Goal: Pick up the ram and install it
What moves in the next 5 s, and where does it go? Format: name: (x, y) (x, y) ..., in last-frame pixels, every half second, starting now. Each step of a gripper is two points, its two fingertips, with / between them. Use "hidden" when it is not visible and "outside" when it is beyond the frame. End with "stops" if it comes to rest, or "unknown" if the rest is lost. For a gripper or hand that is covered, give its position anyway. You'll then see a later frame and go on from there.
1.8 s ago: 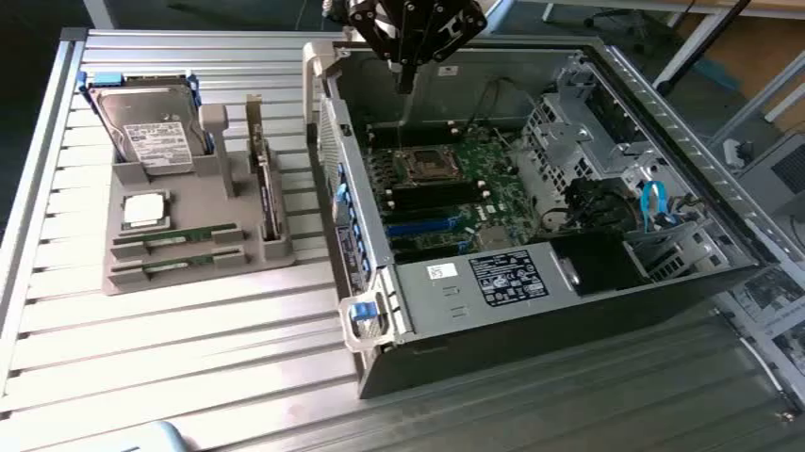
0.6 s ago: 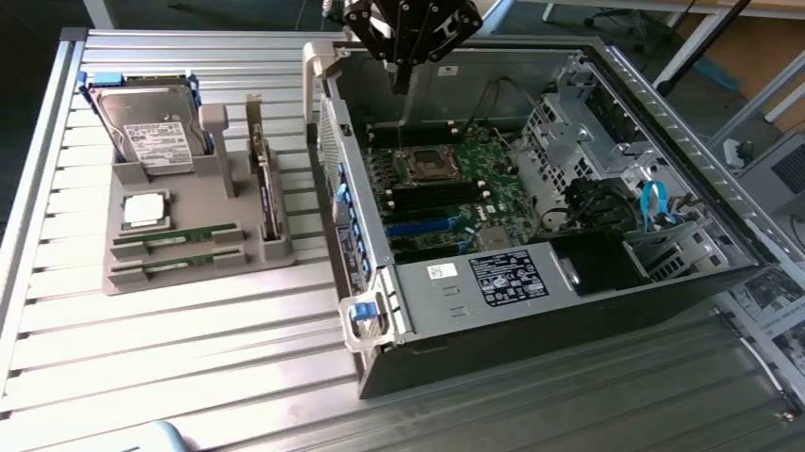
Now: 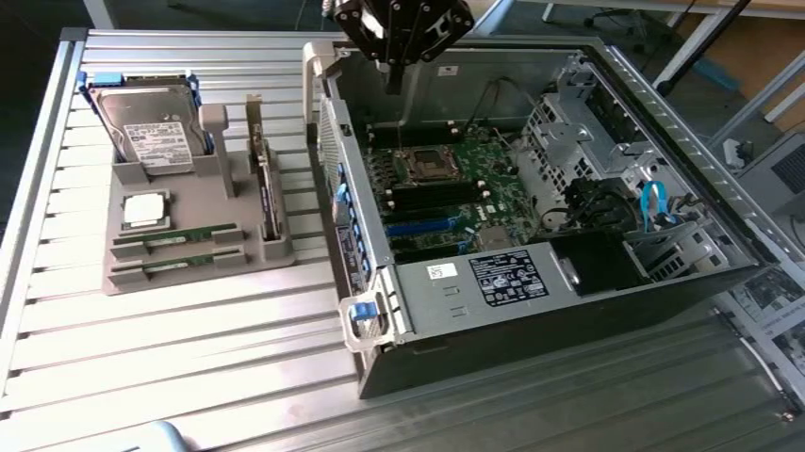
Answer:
gripper: (391, 90)/(391, 90) (385, 90)/(384, 90) (381, 91)/(380, 91) (378, 91)/(378, 91) (376, 91)/(375, 91) (373, 91)/(372, 91) (369, 91)/(368, 91) (365, 91)/(364, 91) (361, 91)/(361, 91) (358, 91)/(358, 91) (355, 91)/(354, 91)

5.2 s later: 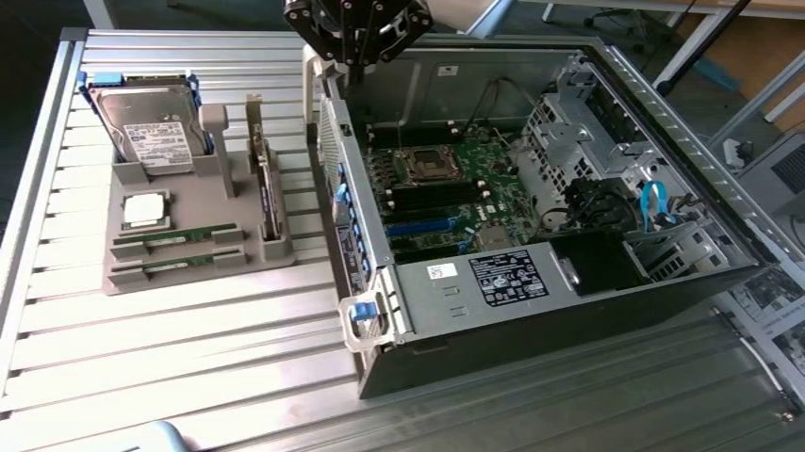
gripper: (354, 91)/(353, 91) (350, 92)/(350, 92) (347, 92)/(346, 92) (343, 92)/(343, 92) (340, 92)/(340, 92) (338, 92)/(337, 92) (334, 92)/(334, 92) (331, 92)/(331, 92) (328, 92)/(328, 92) (325, 92)/(325, 92) (322, 93)/(321, 93)

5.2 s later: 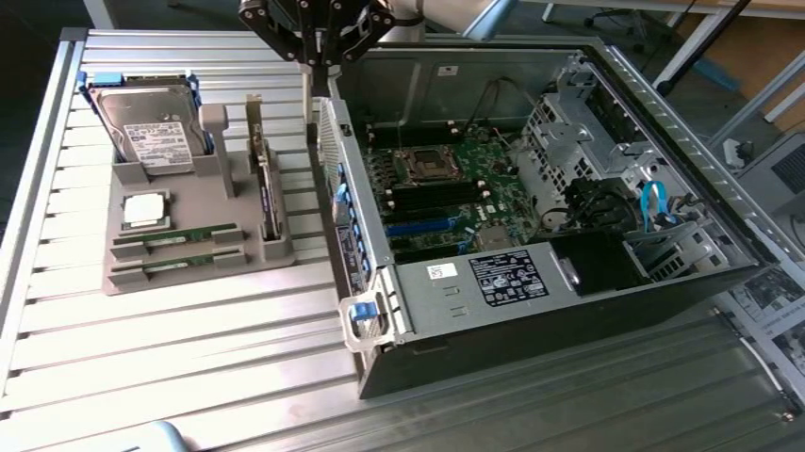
gripper: (320, 93)/(319, 93) (316, 93)/(315, 93) (310, 93)/(309, 93) (306, 93)/(305, 93) (301, 93)/(301, 93) (297, 93)/(297, 93) (292, 93)/(291, 93) (288, 94)/(287, 94) (284, 94)/(283, 94) (280, 94)/(279, 94) (276, 94)/(275, 94)

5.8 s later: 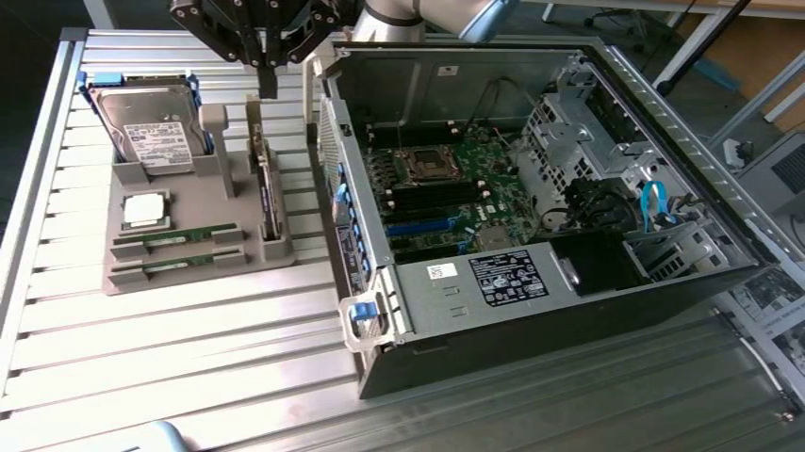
gripper: (270, 94)/(269, 94) (265, 94)/(265, 94) (260, 94)/(259, 94) (255, 95)/(255, 95) (250, 95)/(249, 95) (245, 95)/(244, 95) (239, 95)/(238, 95) (234, 95)/(233, 95) (229, 95)/(229, 95) (224, 96)/(224, 96) (219, 96)/(219, 96)

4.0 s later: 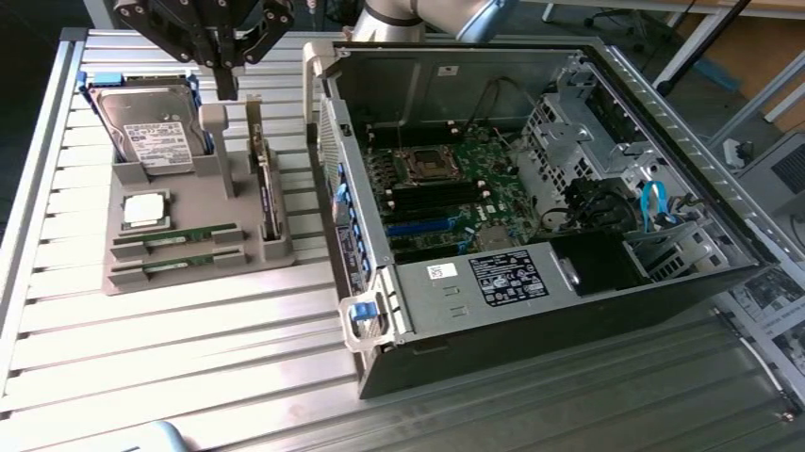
gripper: (229, 95)/(229, 95) (224, 96)/(224, 96) (219, 96)/(219, 96) (215, 96)/(214, 96) (210, 96)/(209, 96) (205, 96)/(204, 96) (200, 96)/(200, 96) (196, 97)/(195, 97) (191, 97)/(190, 97) (187, 97)/(186, 97) (180, 97)/(179, 97)

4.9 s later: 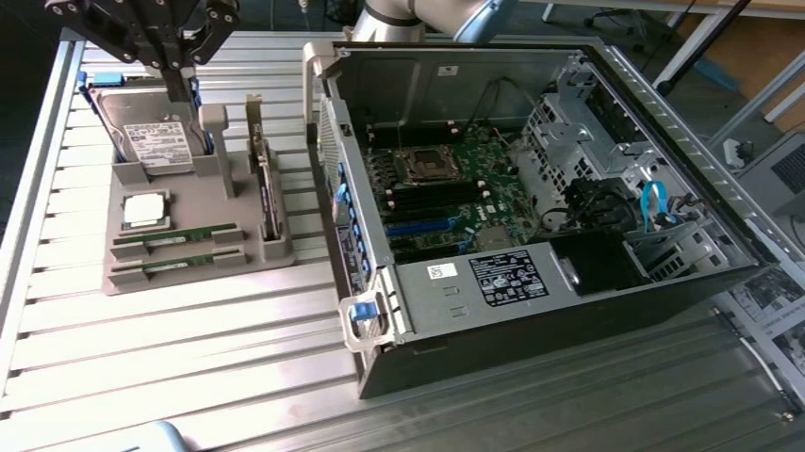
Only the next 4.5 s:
gripper: (181, 97)/(180, 97) (176, 97)/(176, 97) (172, 97)/(171, 97) (167, 97)/(166, 97) (163, 98)/(162, 98) (158, 98)/(157, 98) (154, 98)/(153, 98) stops

